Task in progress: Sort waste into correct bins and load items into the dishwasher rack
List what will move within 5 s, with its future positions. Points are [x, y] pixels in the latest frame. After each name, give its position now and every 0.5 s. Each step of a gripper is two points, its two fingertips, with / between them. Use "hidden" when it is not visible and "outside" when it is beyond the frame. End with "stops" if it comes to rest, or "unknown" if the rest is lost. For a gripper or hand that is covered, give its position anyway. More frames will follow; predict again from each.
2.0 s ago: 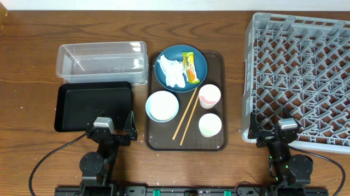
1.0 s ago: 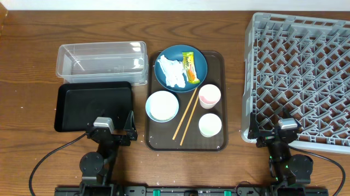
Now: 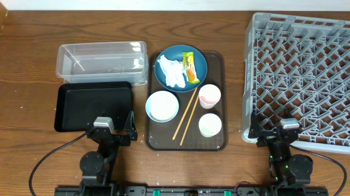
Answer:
crumpled white napkin: [172, 71] [172, 71] [172, 71] [172, 71] [172, 71] [177, 75] [150, 57] [126, 55] [120, 64] [116, 69] [116, 69]
yellow snack wrapper: [190, 68] [190, 68] [190, 68] [190, 68] [190, 68] [188, 68] [160, 43] [134, 40] [130, 52] [127, 60] [127, 60]
pink cup: [209, 96] [209, 96] [209, 96] [209, 96] [209, 96] [209, 96] [209, 96] [209, 96] [209, 96] [209, 94] [207, 89]
left gripper: [103, 112]/[131, 111] [103, 101]/[131, 102] [108, 101]/[133, 100] [128, 62]/[152, 61] [164, 68]/[187, 68] [179, 71]/[187, 71] [151, 51]/[158, 51] [127, 48]/[137, 48] [125, 53]/[143, 53] [136, 61]/[155, 61] [166, 70]/[177, 71]
right gripper: [253, 113]/[286, 109] [260, 101]/[291, 100] [259, 93]/[284, 94] stops

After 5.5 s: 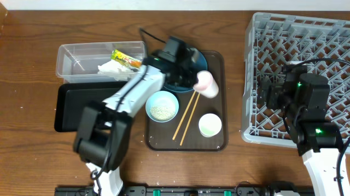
pink cup: [206, 84] [210, 63] [218, 63] [225, 66] [268, 60] hidden hidden [349, 107] [349, 106] [349, 107] [349, 110]
left gripper: [194, 79]/[198, 81] [198, 59]/[200, 63] [205, 59]/[206, 63] [204, 59]/[202, 67] [169, 69]/[174, 75] [154, 69]/[162, 71] [153, 69]/[161, 71] [155, 70]/[163, 72] stops
right gripper: [259, 91]/[284, 93] [227, 82]/[244, 66] [219, 78]/[232, 60] [223, 79]/[235, 62] [264, 71]/[276, 54] outside outside [345, 98]/[349, 94] outside outside [345, 97]/[349, 92]

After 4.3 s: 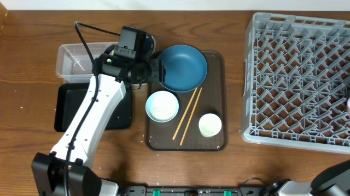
pale green cup: [210, 125] [210, 125] [210, 125] [210, 125] [210, 125] [210, 125] [209, 125] [200, 94] [199, 55] [208, 59] [208, 59]
left gripper: [157, 71]/[165, 73] [157, 71]/[165, 73] [158, 71]/[166, 73] [159, 72]/[166, 74] [159, 72]/[167, 74] [180, 99]/[189, 101] [196, 120]/[205, 121] [190, 92]/[193, 94] [187, 55]/[188, 58] [195, 59]/[196, 63] [196, 58]/[195, 64]
right gripper: outside [345, 97]/[349, 93] [345, 97]/[349, 92] [346, 96]/[349, 92] [346, 96]/[349, 91] [313, 84]/[322, 78] [287, 75]/[301, 68] [276, 71]/[289, 63] [237, 70]/[248, 56] [211, 75]/[223, 54] [208, 75]/[221, 54]

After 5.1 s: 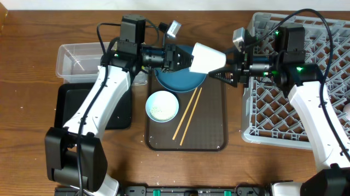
pale green cup: [208, 59] [208, 57] [261, 52] [332, 84] [333, 99] [324, 99] stops
dark blue plate: [181, 68] [181, 68] [181, 68] [181, 68] [181, 68] [181, 68] [181, 68] [181, 68] [182, 68] [185, 70] [244, 37]
left gripper: [195, 57]/[194, 64] [194, 54]/[192, 65] [164, 71]/[170, 78] [145, 69]/[154, 71] [145, 69]/[154, 71] [146, 70]/[154, 72] [140, 73]/[148, 75] [138, 76]/[146, 78] stops
right gripper: [208, 75]/[220, 54] [208, 72]/[220, 53] [258, 65]/[268, 46] [323, 90]/[334, 73] [322, 96]/[337, 84] [317, 66]/[329, 53] [246, 55]/[257, 49] [210, 65]/[218, 63] [203, 68]/[208, 67] [205, 68]/[209, 68] [262, 45]/[266, 44]

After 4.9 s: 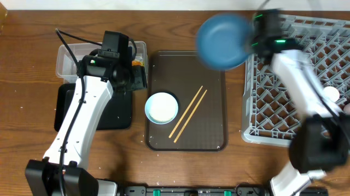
dark blue plate: [225, 41] [322, 22] hidden hidden hidden hidden [348, 41] stops
wooden chopstick: [190, 116] [190, 116] [190, 116] [190, 116] [190, 116] [190, 116] [190, 116] [190, 116] [190, 116] [204, 117] [229, 86]
right gripper: [246, 46]/[250, 45] [326, 44]/[330, 41] [343, 48]/[347, 46] [340, 46]/[345, 44] [336, 43]/[343, 42] [311, 42]/[320, 41] [254, 60]/[264, 59] [198, 93]/[209, 93] [187, 110]/[199, 110] [202, 106]/[206, 106] [226, 77]/[230, 77]

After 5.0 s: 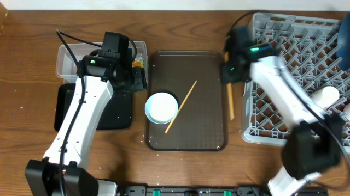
wooden chopstick: [229, 86] [243, 88] [257, 90] [257, 96] stops
wooden chopstick: [181, 107] [181, 107] [181, 107] [181, 107] [181, 107] [190, 110] [210, 107] [246, 93] [262, 90] [256, 95] [256, 96]
left gripper: [138, 78]/[146, 81] [138, 78]/[146, 81] [138, 78]/[146, 81] [138, 78]/[146, 81] [138, 78]/[146, 81] [138, 78]/[146, 81] [140, 79]/[148, 81] [145, 79]/[154, 81] [155, 84]/[165, 86] [167, 93]/[177, 95] [174, 103]/[186, 105]
right gripper: [226, 77]/[230, 77] [240, 75]/[244, 75] [254, 72]/[258, 72] [229, 58]/[240, 58] [182, 91]/[194, 91] [189, 96]/[196, 96] [208, 92]/[211, 92] [244, 77]/[248, 77] [261, 71]/[266, 71] [260, 73]/[268, 73] [265, 72]/[274, 72]

